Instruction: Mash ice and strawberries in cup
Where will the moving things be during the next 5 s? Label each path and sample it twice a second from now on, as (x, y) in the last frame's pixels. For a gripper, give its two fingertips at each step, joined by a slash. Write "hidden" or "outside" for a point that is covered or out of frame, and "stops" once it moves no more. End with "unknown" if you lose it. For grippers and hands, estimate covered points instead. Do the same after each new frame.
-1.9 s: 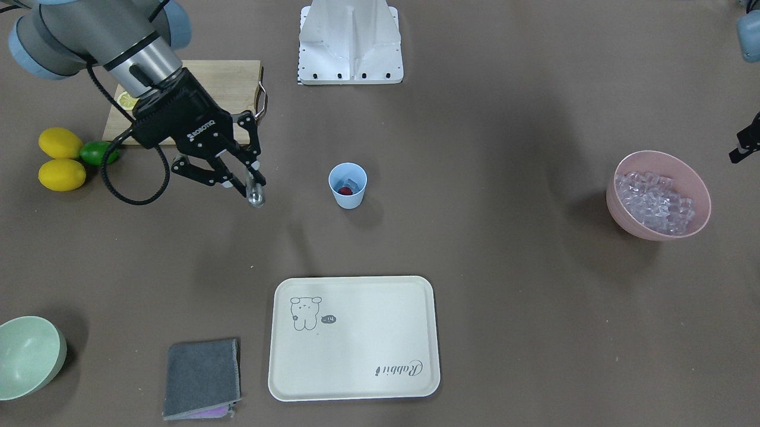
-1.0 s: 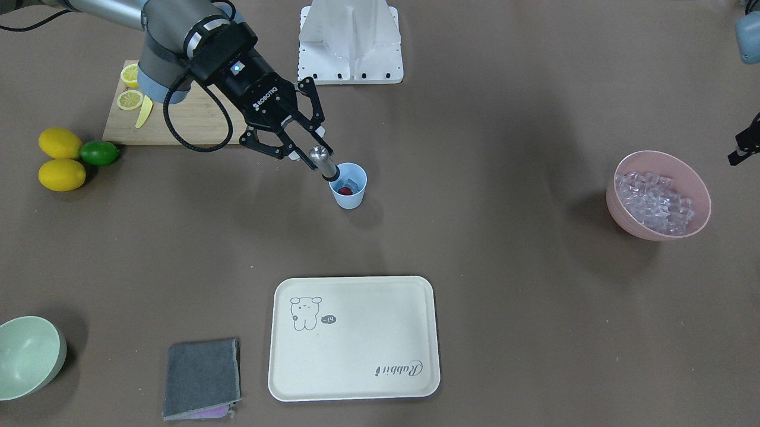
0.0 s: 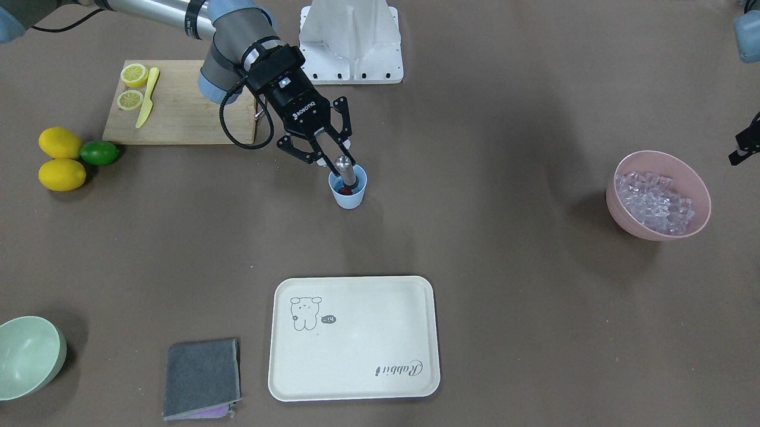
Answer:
steel muddler with black tip: (346, 172) (348, 168) (350, 164) (351, 154) (351, 159) (351, 164) (350, 168) (283, 186) (213, 204) (153, 219) (130, 225)
robot's left gripper: outside/(747, 156) outside/(748, 155) outside/(749, 153) outside/(748, 151) outside/(748, 149) outside/(748, 147) outside/(748, 146) outside/(748, 144) outside/(746, 135) outside/(749, 131) outside/(751, 129)
robot's right gripper: (356, 166)/(344, 175) (359, 162)/(347, 171) (358, 159)/(346, 168) (359, 144)/(346, 154) (357, 166)/(345, 175) (357, 169)/(345, 177) (358, 165)/(346, 174) (339, 171)/(325, 181) (260, 222)/(244, 230) (143, 240)/(128, 241) (106, 255)/(92, 255)

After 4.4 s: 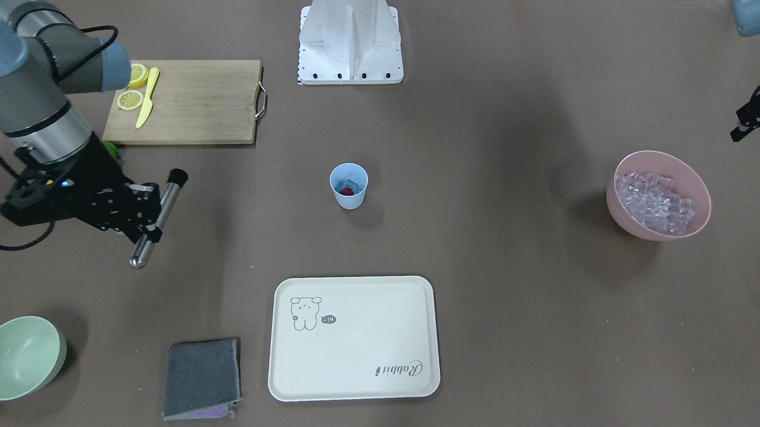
steel muddler with black tip: (158, 218) (135, 223) (113, 229) (96, 233) stops
robot's left gripper: outside/(748, 132) outside/(751, 129) outside/(750, 129) outside/(750, 130) outside/(751, 132) outside/(757, 140) outside outside outside outside outside
robot's right gripper: (163, 241)/(149, 243) (110, 251)/(96, 251) (104, 257)/(90, 257) (103, 258)/(89, 259) (103, 259)/(70, 260) (34, 259)/outside outside outside outside outside outside

